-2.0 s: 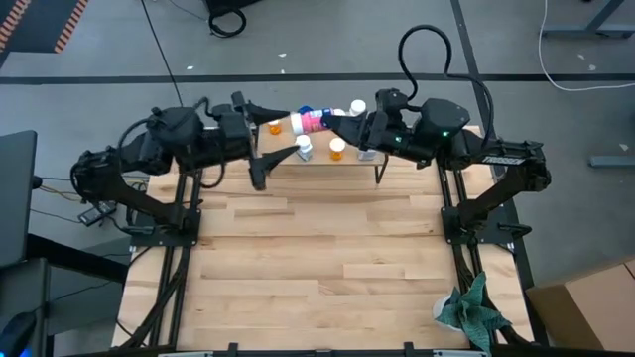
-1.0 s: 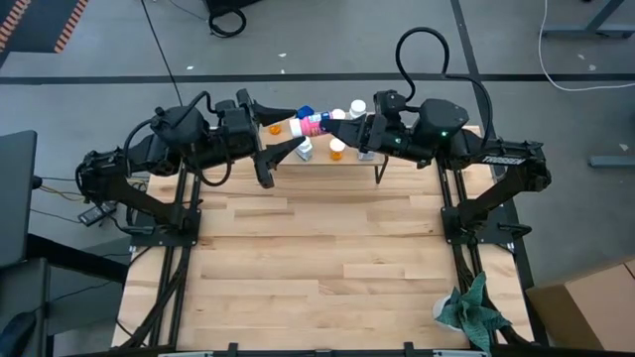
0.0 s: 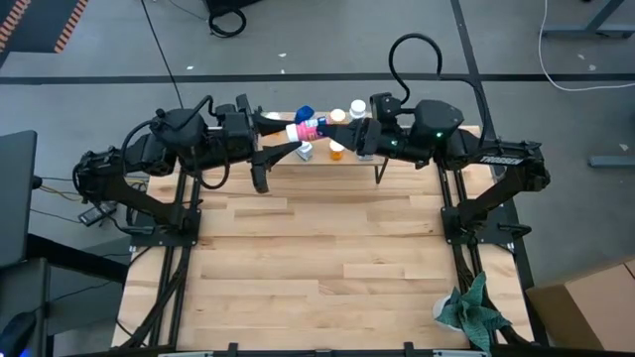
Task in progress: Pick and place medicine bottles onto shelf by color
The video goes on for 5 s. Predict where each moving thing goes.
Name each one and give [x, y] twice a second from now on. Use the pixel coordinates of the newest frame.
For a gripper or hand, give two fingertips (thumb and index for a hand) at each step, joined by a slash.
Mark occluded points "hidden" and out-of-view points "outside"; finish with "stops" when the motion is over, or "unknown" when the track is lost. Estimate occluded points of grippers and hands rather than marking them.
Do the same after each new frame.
pink-labelled bottle with white cap: [308, 130] [288, 118] [266, 140] [258, 150] [269, 138] [276, 135] [271, 143] [272, 146] stops
robot's left gripper: [295, 119]/[300, 136] [278, 116]/[284, 132] [260, 135]/[266, 148] [246, 147]/[252, 159] [260, 126]/[266, 138] [266, 123]/[270, 136] [263, 138]/[263, 151] [265, 140]/[262, 152] [269, 142]/[266, 154] stops
robot's right gripper: [319, 125]/[319, 126] [319, 135]/[320, 134] [317, 143]/[318, 141] [317, 143]/[317, 141] [317, 147]/[317, 144] [317, 146]/[317, 142] [316, 138]/[318, 134] stops

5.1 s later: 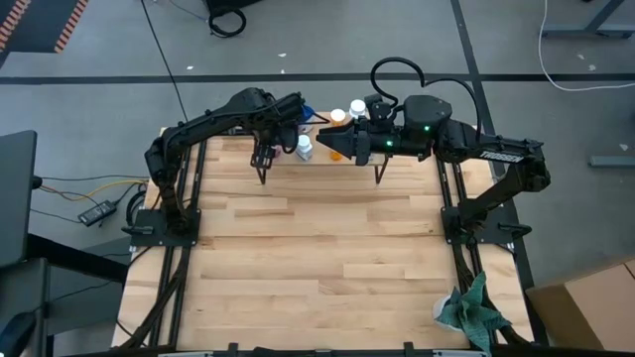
robot's left gripper: [272, 138]/[269, 152] [273, 136]/[270, 153] [273, 134]/[269, 154] [270, 130]/[267, 154] [266, 135]/[267, 160] [272, 128]/[281, 151] [287, 135]/[289, 145] [255, 157]/[255, 157] [224, 163]/[224, 163] [214, 167]/[214, 167] [239, 187]/[239, 187]
robot's right gripper: [316, 138]/[319, 133] [316, 138]/[319, 133] [316, 138]/[319, 133] [316, 138]/[319, 133] [316, 138]/[319, 131] [317, 133]/[320, 125] [338, 143]/[342, 133] [367, 146]/[367, 145] [388, 159]/[387, 158] [397, 168]/[397, 168] [390, 191]/[390, 190]

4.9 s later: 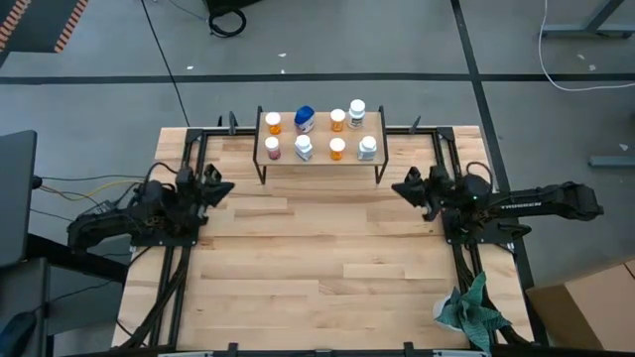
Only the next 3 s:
human hand: outside outside outside outside [10, 336]/[36, 335] [11, 326]/[43, 324] [8, 325]/[43, 323]
robot's left gripper: [234, 183]/[234, 184] [248, 196]/[248, 197] stops
robot's right gripper: [392, 183]/[392, 183] [380, 202]/[380, 202] [379, 202]/[379, 202] [384, 196]/[384, 195] [395, 188]/[395, 188] stops

